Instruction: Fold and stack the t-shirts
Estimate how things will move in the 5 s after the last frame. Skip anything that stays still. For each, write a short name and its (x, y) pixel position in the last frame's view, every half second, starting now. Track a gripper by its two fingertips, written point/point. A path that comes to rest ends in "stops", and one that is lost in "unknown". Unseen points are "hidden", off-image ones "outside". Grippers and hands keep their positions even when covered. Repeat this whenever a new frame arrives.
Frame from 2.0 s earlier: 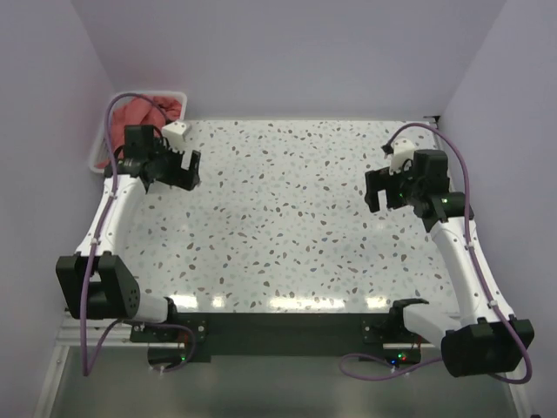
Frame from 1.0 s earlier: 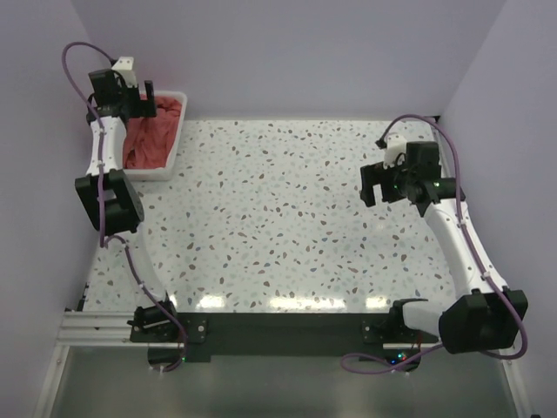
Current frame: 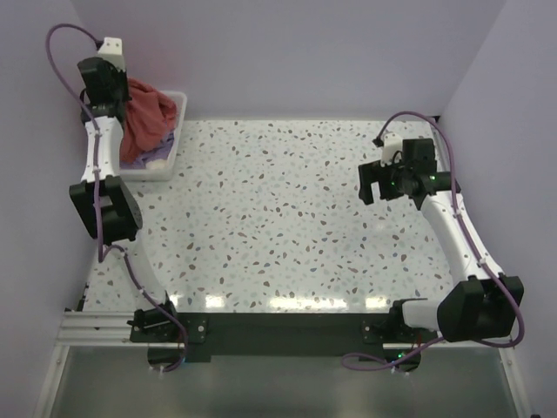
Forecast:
red t-shirt: (143, 118) (136, 78) (217, 123) (255, 226) (255, 226) (255, 226) (256, 225) (269, 210) (271, 187) (281, 201) (279, 198)
robot's left gripper: (119, 83)/(121, 84) (103, 20)/(105, 20) (185, 15)/(191, 19) (200, 174)/(221, 181) (184, 197)/(204, 207) (183, 216)/(199, 224) (193, 226)/(194, 226) (184, 179)/(184, 179) (174, 136)/(174, 136) (205, 196)/(205, 196) (201, 166)/(201, 166)
robot's right gripper: (360, 195)/(388, 186) (362, 194)/(390, 184) (362, 194)/(390, 184) (357, 207)/(381, 195) (320, 230)/(336, 216) (307, 244)/(316, 236) (314, 242)/(314, 242) (347, 202)/(347, 202) (381, 168)/(382, 168) (391, 195)/(391, 195) (391, 191)/(391, 191)

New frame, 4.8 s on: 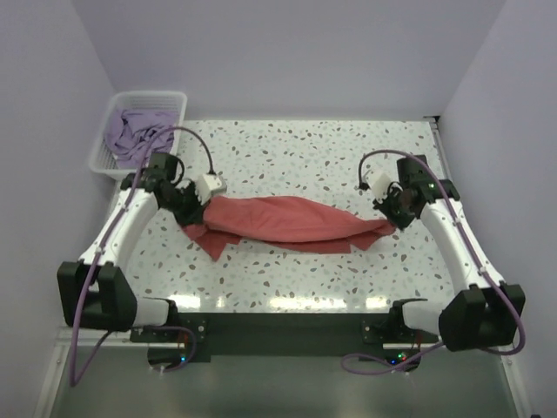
red t-shirt: (283, 224) (275, 142) (282, 82) (289, 131) (277, 125) (282, 67) (283, 57) (280, 149) (279, 163) (280, 176) (282, 181)
robot's left gripper: (203, 217)/(203, 217) (179, 52)/(179, 52) (165, 49)/(165, 49) (168, 117)/(168, 117) (108, 31)/(108, 31) outside (162, 29)/(162, 29) (210, 172)/(210, 172) (201, 165)/(201, 165) (196, 238)/(196, 254) (196, 213)/(201, 228)
robot's right gripper: (393, 223)/(393, 223) (404, 81)/(404, 81) (421, 80)/(421, 80) (419, 114)/(420, 114) (466, 36)/(467, 36) (421, 24)/(422, 24) (422, 32)/(422, 32) (379, 170)/(379, 170) (389, 162)/(389, 162) (390, 260)/(394, 229) (372, 233)/(378, 223)

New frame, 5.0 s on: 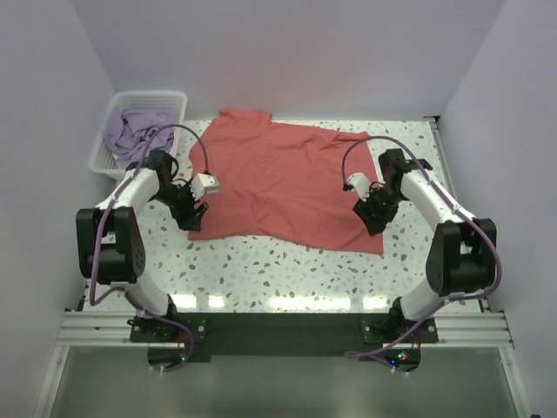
red t-shirt: (282, 181) (282, 181) (282, 181) (282, 181) (282, 181) (282, 182) (281, 189) stops
robot's left gripper: (195, 214)/(201, 229) (190, 230)/(196, 244) (194, 187)/(201, 195) (195, 194)/(200, 198) (197, 196)/(197, 196) (190, 225)/(190, 225) (186, 256)/(179, 279) (228, 231)/(228, 241) (241, 241)/(243, 248) (253, 257)/(253, 264) (233, 226)/(235, 233)
robot's right gripper: (370, 235)/(376, 224) (365, 254)/(369, 245) (370, 255)/(373, 249) (371, 255)/(374, 249) (373, 255)/(376, 249) (380, 254)/(383, 248) (386, 256)/(390, 247) (381, 244)/(384, 238) (380, 249)/(383, 245) (381, 250)/(383, 246) (383, 244)/(386, 240)

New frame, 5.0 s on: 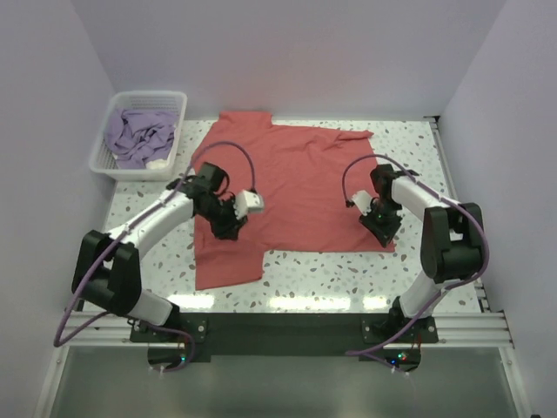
red t-shirt: (281, 193) (282, 195) (289, 217) (289, 223) stops
robot's left gripper: (237, 234)/(238, 240) (208, 232)/(211, 236) (213, 249)/(214, 252) (217, 225)/(220, 229) (220, 210)/(226, 218) (230, 123)/(246, 133) (217, 123)/(234, 129) (218, 130)/(235, 135) (217, 138)/(234, 143) (229, 141)/(237, 143) (230, 133)/(230, 133)
robot's right gripper: (383, 246)/(386, 242) (386, 245)/(388, 242) (390, 248)/(392, 245) (378, 232)/(380, 230) (378, 227)/(381, 224) (378, 169)/(386, 166) (375, 159)/(390, 156) (377, 156)/(385, 154) (379, 156)/(379, 156) stops

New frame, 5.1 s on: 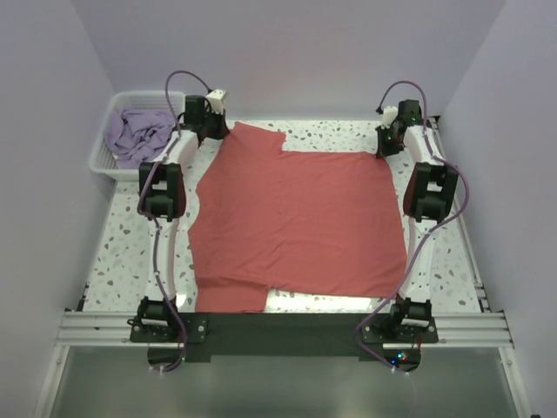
red t-shirt: (290, 223) (290, 221) (290, 223) (292, 226) (292, 237) stops
robot's left gripper: (229, 131)/(229, 131) (225, 121)/(225, 121) (222, 124)/(222, 124) (212, 138)/(212, 138) (210, 171)/(210, 171) (209, 203)/(209, 203) (207, 189)/(207, 189) (207, 206)/(211, 210) (209, 172)/(217, 179) (221, 186)/(228, 193) (224, 192)/(228, 196)
robot's right gripper: (378, 156)/(378, 156) (380, 151)/(380, 151) (387, 149)/(387, 149) (390, 159)/(390, 159) (389, 179)/(389, 179) (387, 188)/(388, 188) (389, 188)/(389, 188) (388, 205)/(395, 199) (387, 189)/(394, 184) (381, 200)/(387, 196) (383, 202)/(388, 198)

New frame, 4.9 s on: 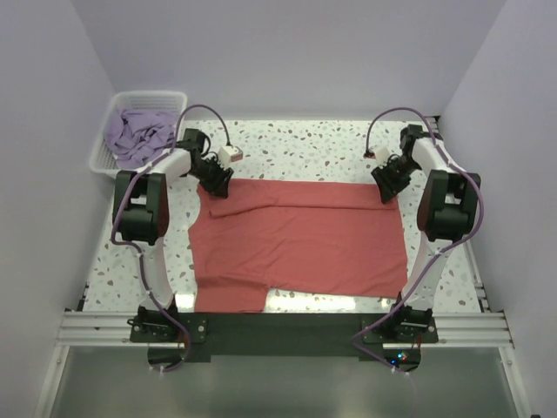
red t-shirt: (292, 241) (292, 241) (293, 242) (293, 243) (291, 235) (289, 223) (286, 213) stops
robot's left gripper: (223, 191)/(228, 196) (227, 194)/(228, 195) (231, 205)/(231, 205) (228, 238)/(227, 246) (223, 198)/(227, 205) (211, 197)/(216, 200) (208, 163)/(215, 166) (201, 143)/(218, 160) (200, 232)/(205, 246) (198, 234)/(203, 249) (197, 236)/(202, 252)
robot's right gripper: (383, 202)/(388, 198) (383, 205)/(388, 200) (386, 212)/(390, 209) (392, 217)/(395, 213) (388, 203)/(393, 200) (380, 204)/(384, 201) (375, 174)/(380, 171) (372, 171)/(390, 156) (387, 250)/(392, 240) (390, 254)/(393, 247) (387, 258)/(390, 250)

